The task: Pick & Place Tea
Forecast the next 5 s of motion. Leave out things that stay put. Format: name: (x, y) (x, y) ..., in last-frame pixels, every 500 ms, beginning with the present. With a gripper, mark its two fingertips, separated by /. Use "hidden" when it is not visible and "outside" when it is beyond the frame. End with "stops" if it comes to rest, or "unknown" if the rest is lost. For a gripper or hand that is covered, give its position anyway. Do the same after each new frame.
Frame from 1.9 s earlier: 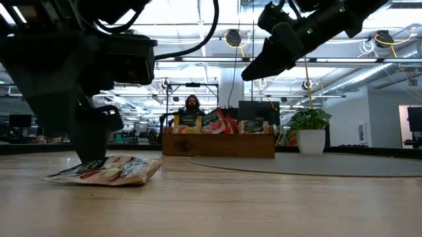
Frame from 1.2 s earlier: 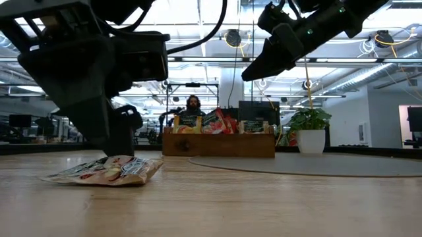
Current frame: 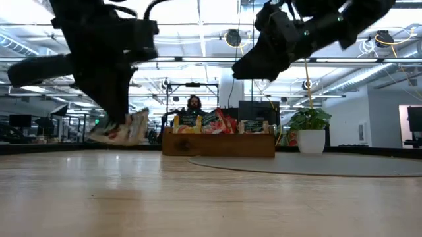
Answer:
tan tea packet: (122, 128) (152, 105) (166, 102) (174, 99) (181, 101) (187, 109) (209, 28) (217, 24) stops
robot's left gripper: (116, 130)/(116, 130) (160, 96)/(160, 96) (174, 94)/(174, 94) (183, 90)/(183, 90) (182, 90)/(181, 91) (176, 60)/(175, 62) (172, 13)/(173, 12) (194, 18)/(193, 2) (203, 24)/(201, 7) (206, 23)/(205, 9) (217, 21)/(217, 8)
robot's right gripper: (237, 65)/(238, 70) (211, 78)/(211, 86) (196, 89)/(195, 97) (193, 92)/(193, 99) (193, 95)/(193, 96) (202, 118)/(202, 118) (218, 32)/(218, 32) (225, 27)/(225, 27) (228, 20)/(228, 20) (228, 21)/(228, 22) (227, 24)/(227, 24)

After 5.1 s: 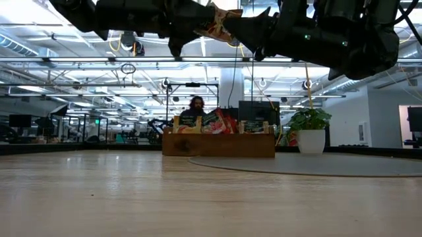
tan tea packet: (219, 23) (215, 24) (209, 26) (224, 52) (253, 95) (258, 107) (251, 120) (252, 127) stops
robot's left gripper: (217, 24)/(217, 12) (216, 17)/(214, 9) (212, 12)/(212, 11) (207, 29)/(207, 29) (251, 87)/(251, 87) (262, 100)/(262, 100) (252, 114)/(252, 114) (258, 116)/(258, 116) (252, 122)/(253, 125) (255, 113)/(257, 119) (238, 71)/(241, 77)
robot's right gripper: (227, 24)/(227, 24) (227, 24)/(227, 24) (226, 27)/(226, 27) (241, 67)/(243, 67) (284, 54)/(286, 55) (292, 64)/(293, 65) stops

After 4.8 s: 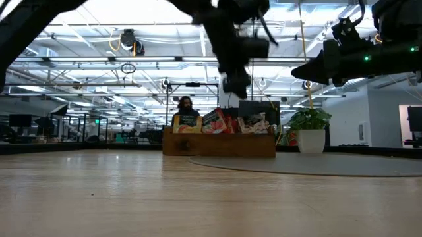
tan tea packet: hidden hidden hidden hidden hidden hidden (54, 172) (110, 163) stops
robot's left gripper: (245, 91)/(247, 101) (212, 66)/(212, 59) (16, 135)/(3, 111) outside outside outside (8, 208)/(7, 208) (148, 126)/(148, 126) (162, 47)/(162, 47) (152, 43)/(152, 43) (151, 44)/(151, 43)
robot's right gripper: (292, 65)/(293, 66) (292, 68)/(293, 68) (292, 65)/(293, 66) (290, 62)/(291, 63) (290, 61)/(291, 63) (290, 62)/(291, 63) (290, 61)/(291, 63) (289, 59)/(289, 60) (245, 95)/(242, 91) (184, 135)/(171, 118) (165, 158)/(156, 144)

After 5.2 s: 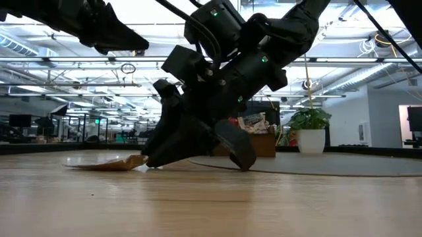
tan tea packet: (109, 163) (118, 128) (174, 108) (200, 85) (193, 65) (190, 62) (187, 64) (187, 83) (189, 88) (193, 84) (222, 88)
robot's left gripper: (151, 45)/(151, 45) (152, 46)/(152, 45) (158, 32)/(158, 30) (169, 60)/(173, 43) (181, 73)/(186, 52) (184, 61)/(184, 58) (166, 77)/(166, 77) (179, 81)/(179, 81) (183, 81)/(183, 81) (186, 78)/(186, 78) (183, 40)/(183, 39)
robot's right gripper: (167, 158)/(162, 151) (163, 139)/(163, 139) (220, 105)/(220, 105) (228, 73)/(228, 73) (223, 71)/(223, 71) (223, 70)/(223, 70) (227, 80)/(228, 79) (209, 58)/(209, 63) (196, 67)/(197, 73) (199, 75)/(199, 75) (242, 69)/(242, 69)

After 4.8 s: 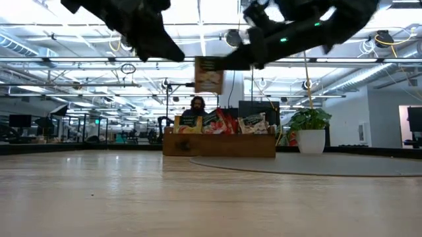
tan tea packet: (209, 75) (243, 106) (241, 109) (250, 118) (256, 117) (255, 113) (257, 118) (255, 124) stops
robot's left gripper: (188, 61)/(188, 60) (179, 29)/(179, 28) (179, 32)/(179, 30) (178, 33)/(178, 32) (178, 33)/(178, 32) (178, 34)/(178, 32) (177, 36)/(177, 35) (176, 38)/(176, 37) (175, 39)/(175, 37) (154, 22)/(154, 20) (108, 49)/(107, 48)
robot's right gripper: (218, 62)/(218, 62) (261, 90)/(261, 90) (250, 101)/(250, 101) (262, 110)/(262, 110) (271, 109)/(271, 109) (268, 96)/(268, 96) (271, 106)/(271, 106) (267, 114)/(267, 114) (267, 115)/(267, 112) (273, 57)/(274, 56) (314, 32)/(310, 40)

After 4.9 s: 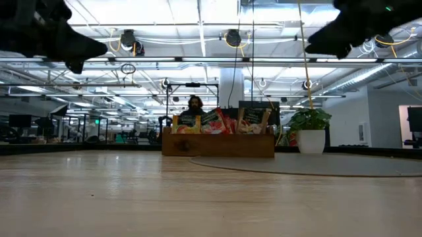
robot's left gripper: (112, 48)/(111, 47) (101, 54)/(99, 53) stops
robot's right gripper: (307, 35)/(306, 42) (323, 50)/(320, 58) (325, 56)/(320, 62) stops

